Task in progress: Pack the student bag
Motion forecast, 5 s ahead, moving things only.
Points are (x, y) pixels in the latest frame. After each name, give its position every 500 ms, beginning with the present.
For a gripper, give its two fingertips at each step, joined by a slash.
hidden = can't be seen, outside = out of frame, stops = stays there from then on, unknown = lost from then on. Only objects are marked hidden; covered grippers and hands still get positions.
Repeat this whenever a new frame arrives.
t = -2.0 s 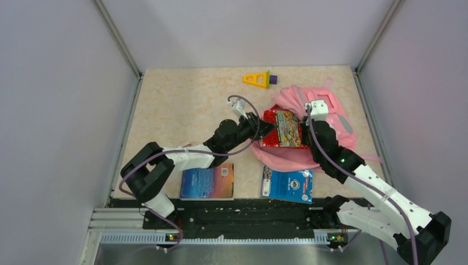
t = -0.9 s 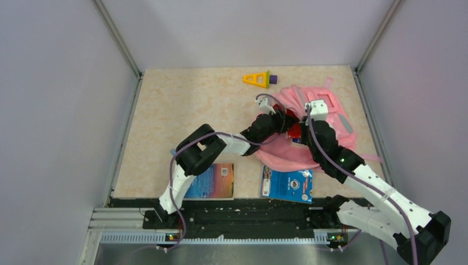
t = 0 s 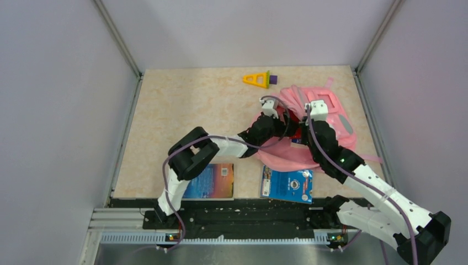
bright blue book: (287, 184) (287, 184) (287, 184) (287, 184) (287, 185) (289, 186) (290, 187) (291, 187) (292, 187) (296, 192) (300, 193)
robot's left gripper: (284, 123)/(299, 124) (267, 135)/(282, 141) (249, 171)/(262, 173) (260, 170)/(272, 172) (264, 166)/(275, 169) (267, 165)/(277, 167) (267, 168)/(277, 171) (269, 162)/(280, 169) (274, 163)/(283, 171) (274, 181)/(280, 188) (278, 185)/(279, 186)

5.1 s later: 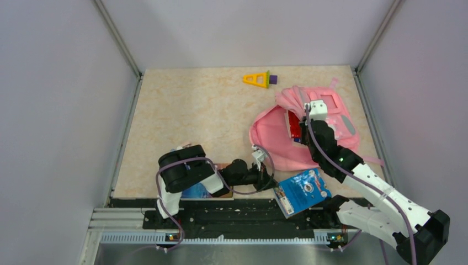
bright blue book: (301, 193) (292, 193) (277, 190) (273, 193) (275, 195) (275, 195) (275, 195) (275, 195) (277, 195) (278, 194) (274, 190)
robot's left gripper: (279, 185)/(279, 185) (267, 176)/(267, 176) (253, 171)/(253, 171) (252, 183)/(252, 183) (249, 184)/(255, 188) (244, 184)/(255, 185) (245, 199)/(258, 196) (246, 201)/(256, 194) (251, 201)/(261, 194) (255, 203)/(265, 197) (258, 197)/(259, 197)

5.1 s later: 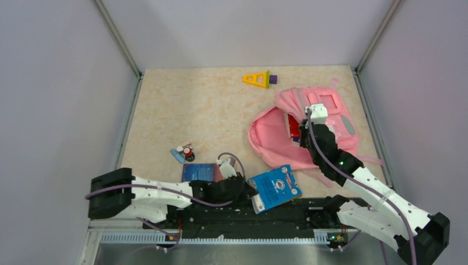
bright blue book: (273, 189) (256, 175) (251, 151) (258, 137) (272, 132) (285, 129) (299, 125) (305, 124) stops
robot's left gripper: (255, 192)/(256, 191) (235, 174)/(237, 174) (229, 153)/(231, 153) (240, 139)/(242, 139) (254, 131)/(256, 131) (268, 129)/(270, 128) (293, 124)/(295, 123) (284, 122)/(300, 123) (250, 130)/(269, 135) (191, 160)/(209, 155) (174, 174)/(192, 163)

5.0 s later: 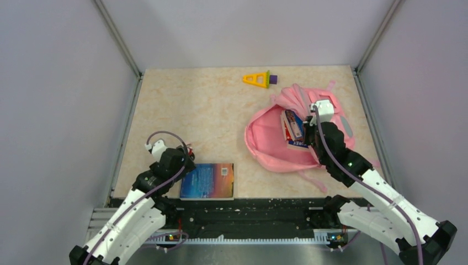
blue and orange gradient book: (207, 182) (219, 181) (235, 182) (235, 182) (238, 182) (243, 180) (249, 178) (253, 177) (258, 177) (262, 176) (248, 174)
robot's left gripper: (174, 174)/(192, 163) (183, 182)/(200, 173) (208, 178)/(226, 173) (205, 188)/(222, 180) (210, 196)/(225, 189) (217, 188)/(227, 181) (221, 185)/(229, 178) (225, 182)/(231, 176) (232, 176)/(234, 173) (238, 175)/(238, 175) (226, 161)/(226, 161)

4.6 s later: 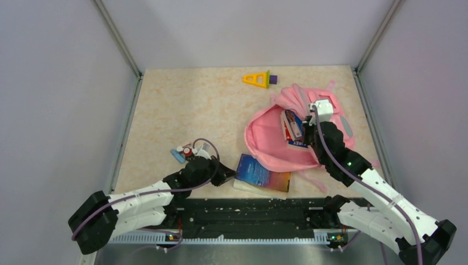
blue and orange gradient book: (263, 176) (243, 174) (231, 166) (235, 154) (239, 149) (237, 141) (224, 141) (216, 141) stops
robot's left gripper: (238, 173)/(238, 173) (222, 156)/(222, 156) (228, 134)/(228, 134) (237, 117)/(237, 117) (255, 108)/(255, 108) (261, 93)/(261, 93) (243, 116)/(243, 116) (219, 104)/(236, 109) (193, 122)/(212, 121) (182, 133)/(200, 126) (184, 142)/(199, 135)
robot's right gripper: (304, 124)/(306, 123) (304, 124)/(306, 123) (304, 124)/(306, 123) (304, 124)/(306, 123) (304, 124)/(307, 123) (305, 123)/(307, 123) (303, 124)/(305, 123) (301, 123)/(306, 123) (290, 122)/(312, 119) (248, 113)/(269, 102) (225, 123)/(240, 114)

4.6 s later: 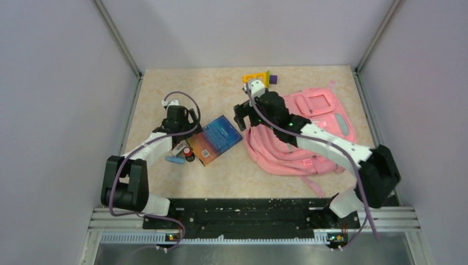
blue and orange gradient book: (216, 141) (218, 140) (220, 139) (220, 138) (226, 124) (235, 101) (235, 102) (236, 101) (237, 103) (206, 122) (203, 132)
robot's left gripper: (182, 136)/(199, 128) (187, 143)/(201, 137) (196, 136)/(200, 134) (198, 133)/(199, 132) (185, 118)/(201, 115) (196, 124)/(204, 121) (221, 122)/(226, 120) (230, 113)/(234, 113) (231, 110)/(232, 110) (202, 127)/(206, 126) (198, 135)/(202, 133)
robot's right gripper: (235, 118)/(254, 106) (226, 126)/(239, 119) (222, 126)/(232, 121) (226, 127)/(227, 127) (228, 110)/(231, 109) (251, 95)/(254, 94) (251, 100)/(253, 99) (254, 102)/(256, 101) (257, 105)/(259, 105) (261, 121)/(280, 114) (259, 155)/(275, 140)

